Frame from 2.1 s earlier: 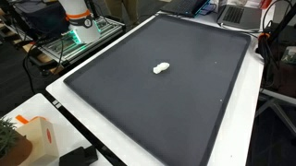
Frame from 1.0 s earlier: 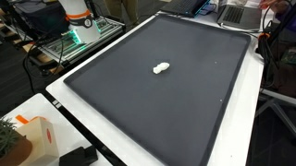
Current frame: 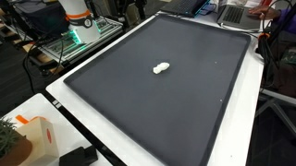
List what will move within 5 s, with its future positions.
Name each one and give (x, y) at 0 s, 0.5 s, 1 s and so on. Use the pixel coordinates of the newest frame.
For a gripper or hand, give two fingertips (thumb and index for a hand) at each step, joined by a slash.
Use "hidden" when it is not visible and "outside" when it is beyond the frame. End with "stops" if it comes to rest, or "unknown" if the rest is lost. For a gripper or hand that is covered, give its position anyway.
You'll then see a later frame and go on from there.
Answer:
human hand: (255, 14)/(249, 11) (264, 8)/(259, 7) outside outside outside outside outside outside outside outside outside
gripper: (128, 28)/(143, 20) (140, 41)/(153, 30) (146, 44)/(156, 33) (148, 42)/(158, 31) (151, 42)/(161, 31) (151, 45)/(161, 34) (151, 45)/(162, 34) (149, 49)/(160, 39) (152, 56)/(162, 45) (153, 43)/(164, 31) (155, 41)/(166, 30)

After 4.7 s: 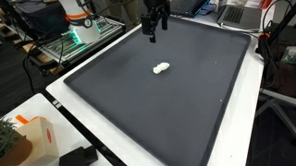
gripper: (153, 42)/(164, 30) (155, 39)/(167, 29) (159, 47)/(174, 38) (161, 51)/(176, 41) (165, 57)/(181, 48) (168, 67)/(182, 57) (166, 65)/(180, 55) (162, 65)/(175, 56) (164, 71)/(176, 61) (161, 68)/(174, 59) (162, 69)/(174, 60)

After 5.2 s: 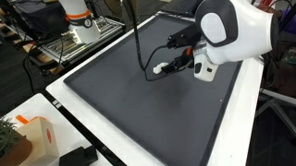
gripper: (162, 70)/(174, 62) (167, 69)/(180, 60) (172, 64)/(188, 52) (167, 60)/(184, 48) (168, 73)/(182, 61) (163, 63)/(176, 50) (158, 58)/(172, 46) (151, 61)/(166, 50) (147, 56)/(162, 45) (145, 51)/(161, 40) (145, 32)/(160, 21)

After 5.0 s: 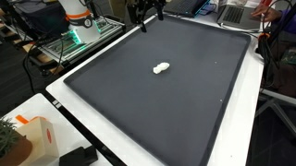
gripper: (145, 32)/(160, 21) (142, 12)/(155, 2) (142, 11)/(155, 1) outside outside outside outside outside outside stops

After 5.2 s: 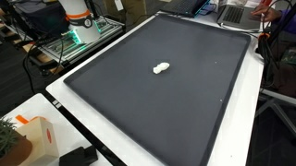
white plastic dough scraper: hidden hidden (173, 1) (170, 8) (165, 22) (162, 29) (153, 34) (151, 36) (151, 39) (151, 43) (149, 49)
gripper: outside outside outside (170, 8)/(171, 8) (163, 31)/(164, 30) (161, 32)/(162, 32) (149, 37)/(150, 37) (149, 37)/(150, 36) (150, 43)/(150, 43) (150, 44)/(151, 43) (148, 51)/(149, 50)

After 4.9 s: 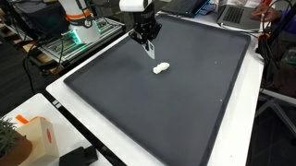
white plastic dough scraper: (149, 48) (152, 53) (153, 58) (154, 59) (155, 58) (156, 59) (158, 61) (160, 63) (162, 65) (170, 60) (179, 55)
gripper: (148, 50)/(148, 49) (151, 54)/(152, 54) (153, 60)/(154, 60) (154, 61)/(155, 60) (155, 59)/(156, 59) (155, 60)/(156, 60) (157, 63)/(157, 63) (157, 65)/(158, 65) (160, 66)/(160, 65) (167, 65)/(167, 65) (177, 57)/(178, 56)

